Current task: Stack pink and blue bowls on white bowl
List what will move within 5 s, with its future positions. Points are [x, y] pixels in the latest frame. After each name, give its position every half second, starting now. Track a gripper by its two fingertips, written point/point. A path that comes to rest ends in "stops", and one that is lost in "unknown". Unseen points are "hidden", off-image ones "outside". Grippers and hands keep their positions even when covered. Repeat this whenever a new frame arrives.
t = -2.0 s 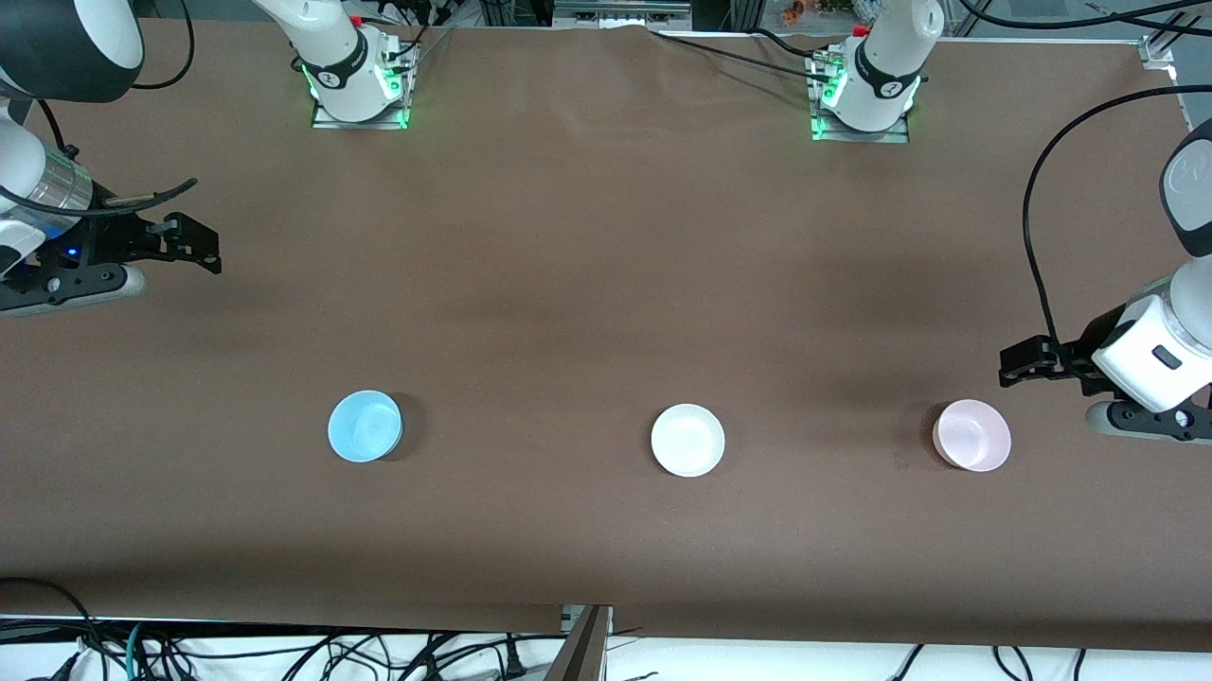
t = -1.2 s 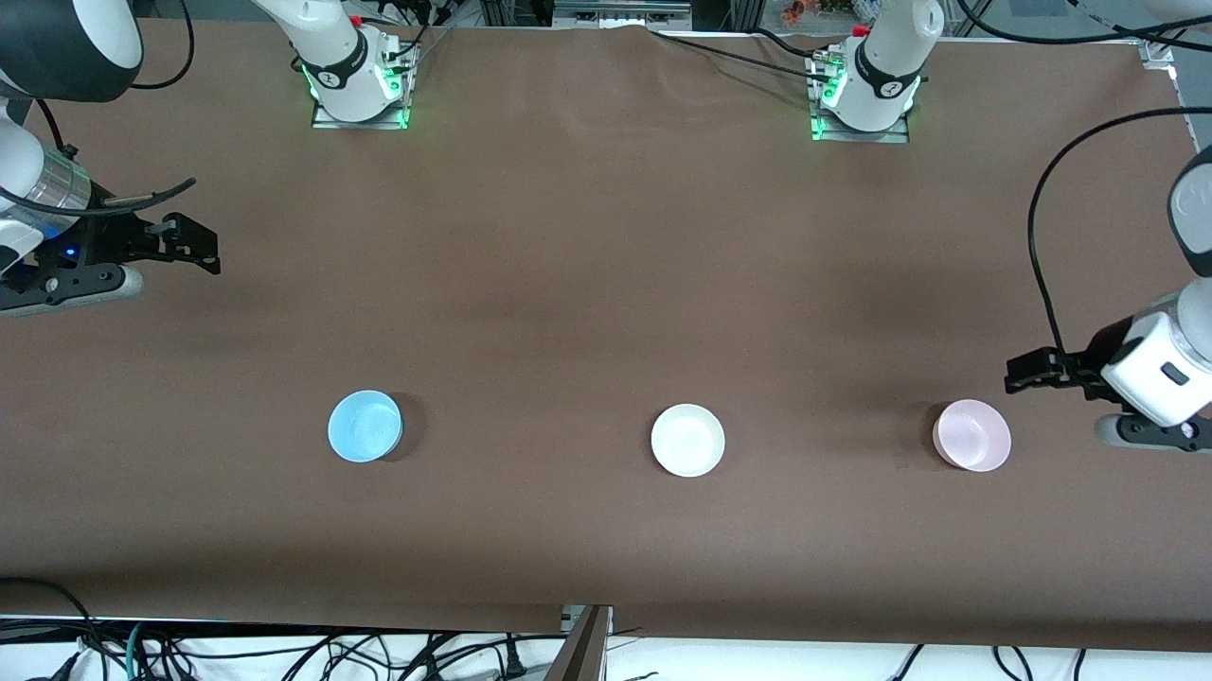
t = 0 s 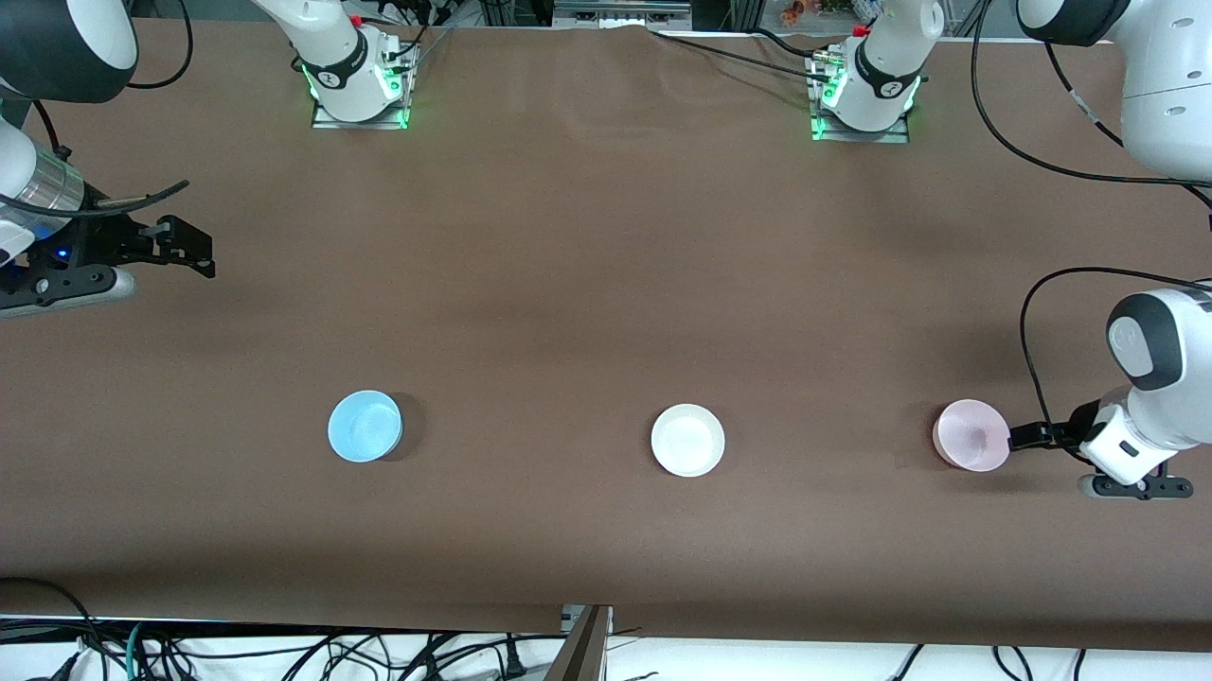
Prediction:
pink bowl: [972, 435] [972, 435] [972, 435] [972, 435] [970, 421] [937, 426] [900, 433] [775, 413] [710, 425] [694, 441] [691, 443]
blue bowl: [366, 426] [366, 426] [366, 426] [366, 426] [366, 426] [366, 426] [366, 426] [366, 426] [368, 422] [387, 418] [437, 417]
robot's left gripper: [1013, 445]/[1068, 446] [987, 433]/[1038, 434] [983, 427]/[1030, 428] [983, 421]/[1019, 422] [997, 423]/[1004, 423] [988, 430]/[990, 430] [935, 430]/[937, 429] [803, 405]/[804, 405] [728, 404]/[729, 403] [724, 426]/[725, 425] [716, 426]/[717, 425]
robot's right gripper: [134, 285]/[208, 273] [132, 285]/[206, 273] [131, 285]/[205, 273] [132, 285]/[206, 274] [154, 303]/[224, 291] [228, 371]/[287, 360] [312, 421]/[363, 412] [316, 424]/[356, 417] [338, 423]/[341, 422] [343, 421]/[345, 421] [419, 411]/[421, 411]

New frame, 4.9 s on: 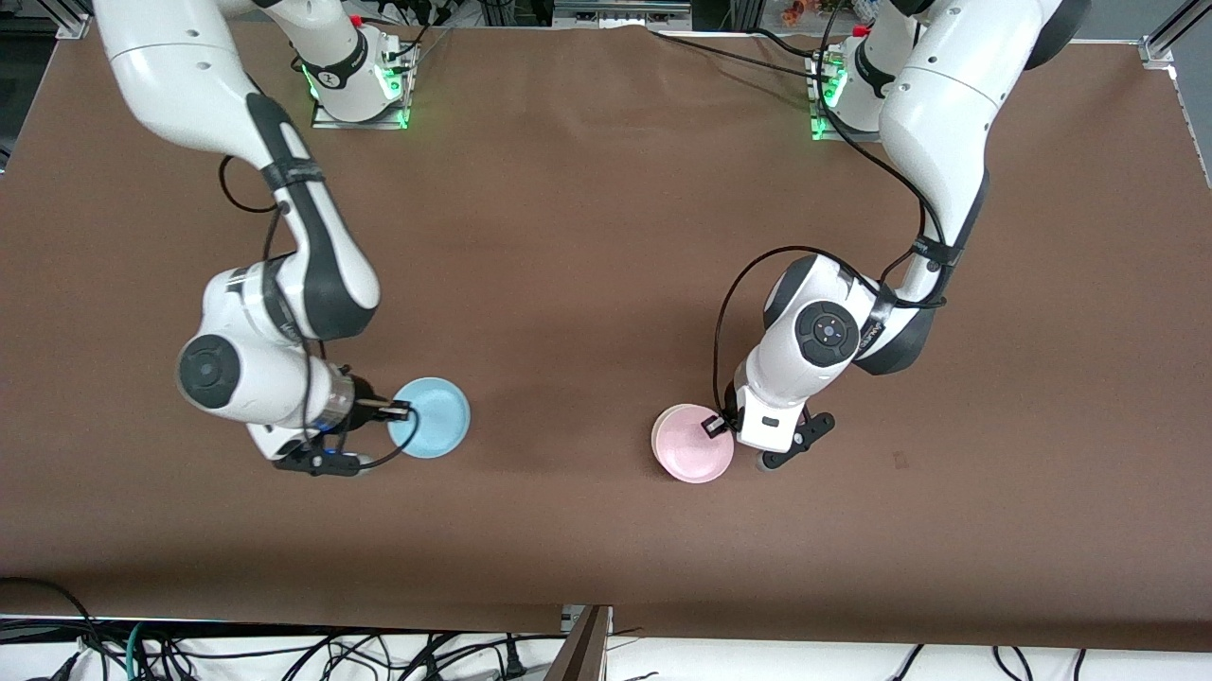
blue bowl: [428, 418] [462, 412] [462, 412] [465, 412] [502, 407] [608, 412] [654, 422] [677, 431] [685, 439] stops
robot's left gripper: [719, 426]/[720, 426] [714, 425]/[715, 424] [713, 425]/[714, 424] [708, 432]/[718, 426] [732, 435]/[745, 425] [877, 429]/[894, 417] [1065, 424]/[1083, 414] [1058, 431]/[1081, 424] [1043, 437]/[1066, 430] stops
robot's right gripper: [396, 415]/[398, 415] [430, 408]/[432, 408] [428, 409]/[431, 409] [430, 408]/[433, 409] [462, 400]/[465, 401] [583, 394]/[586, 396] [658, 411]/[661, 413] [660, 415]/[662, 416] [658, 415]/[663, 418] [652, 412]/[668, 424] [545, 400]/[597, 421]

